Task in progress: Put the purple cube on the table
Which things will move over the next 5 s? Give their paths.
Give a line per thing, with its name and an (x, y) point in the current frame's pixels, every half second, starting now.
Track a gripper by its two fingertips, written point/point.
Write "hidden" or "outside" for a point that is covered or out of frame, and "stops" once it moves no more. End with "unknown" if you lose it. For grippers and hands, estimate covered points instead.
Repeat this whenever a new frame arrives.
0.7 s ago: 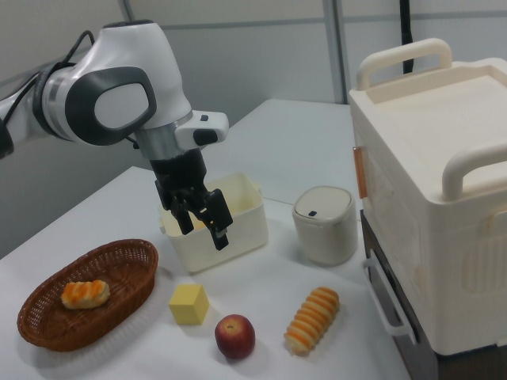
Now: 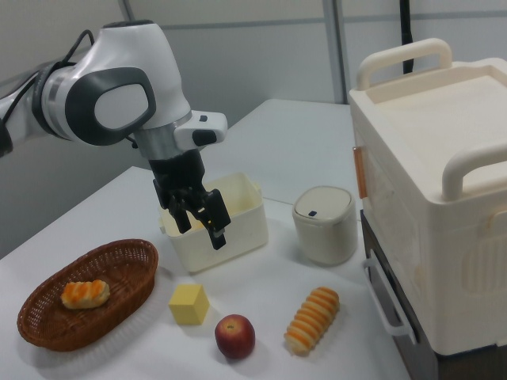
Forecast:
purple cube: hidden hidden hidden hidden hidden hidden hidden hidden (287, 334) (277, 323) (263, 309)
gripper: (220, 246)/(189, 232) (259, 271)/(221, 254) (326, 358)/(274, 326) outside outside outside outside outside (319, 351)/(293, 341) (273, 318)/(251, 311) (275, 300)/(252, 292)

